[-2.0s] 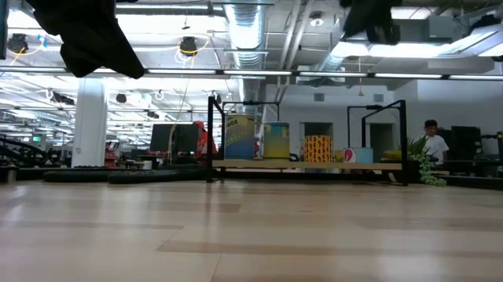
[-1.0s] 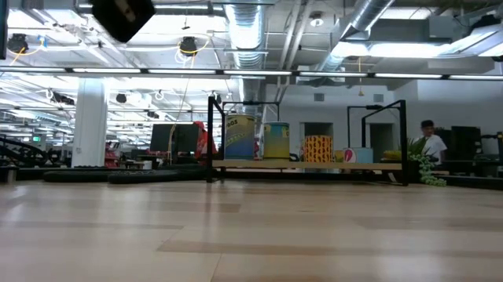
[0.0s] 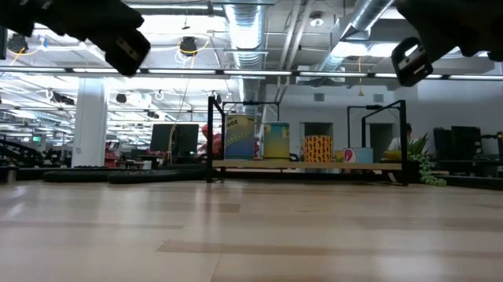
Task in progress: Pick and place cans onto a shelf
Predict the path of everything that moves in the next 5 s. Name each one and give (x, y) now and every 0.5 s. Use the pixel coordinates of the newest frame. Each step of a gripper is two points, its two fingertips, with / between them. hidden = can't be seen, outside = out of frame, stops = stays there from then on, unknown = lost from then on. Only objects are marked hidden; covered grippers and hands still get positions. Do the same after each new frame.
robot's left gripper: (140, 21)/(140, 21) outside (123, 20)/(123, 20) (123, 43)/(123, 43) (114, 53)/(114, 53) stops
robot's right gripper: (407, 16)/(395, 27) (423, 32)/(412, 40) (398, 54)/(390, 60) (388, 72)/(380, 78) (384, 101)/(378, 106) (382, 101)/(376, 106) (384, 112)/(378, 118) (386, 119)/(380, 124) stops

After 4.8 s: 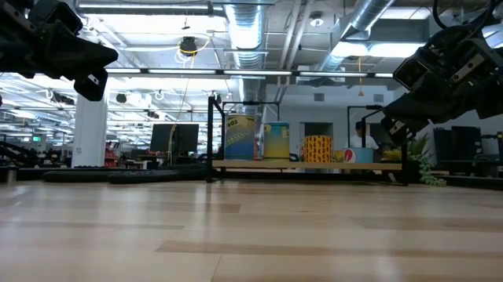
robot's left gripper: (115, 55)/(115, 55) (115, 55)/(115, 55) (115, 55)/(115, 55) (115, 55)/(115, 55) (115, 55)/(115, 55) (127, 61)/(127, 61) (143, 69)/(143, 69) (179, 64)/(179, 64) (215, 82)/(215, 82) (244, 116)/(244, 116) (246, 117)/(246, 117)
robot's right gripper: (386, 119)/(380, 124) (386, 119)/(380, 124) (386, 119)/(380, 124) (386, 119)/(380, 124) (386, 118)/(380, 124) (386, 118)/(380, 124) (387, 121)/(381, 126) (389, 127)/(384, 133) stops

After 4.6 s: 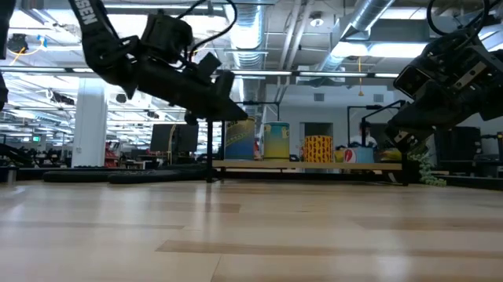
robot's left gripper: (247, 116)/(247, 116) (245, 117)/(245, 117) (248, 115)/(248, 115) (234, 19)/(234, 19) (158, 26)/(158, 26) (139, 41)/(139, 41) (132, 61)/(132, 61) stops
robot's right gripper: (390, 131)/(385, 136) (391, 131)/(385, 136) (391, 131)/(385, 136) (391, 133)/(386, 138) (394, 138)/(388, 143) (395, 141)/(390, 146) (396, 142)/(390, 147) (397, 145)/(392, 150) (413, 147)/(407, 152) (447, 82)/(437, 89) (451, 76)/(441, 83)

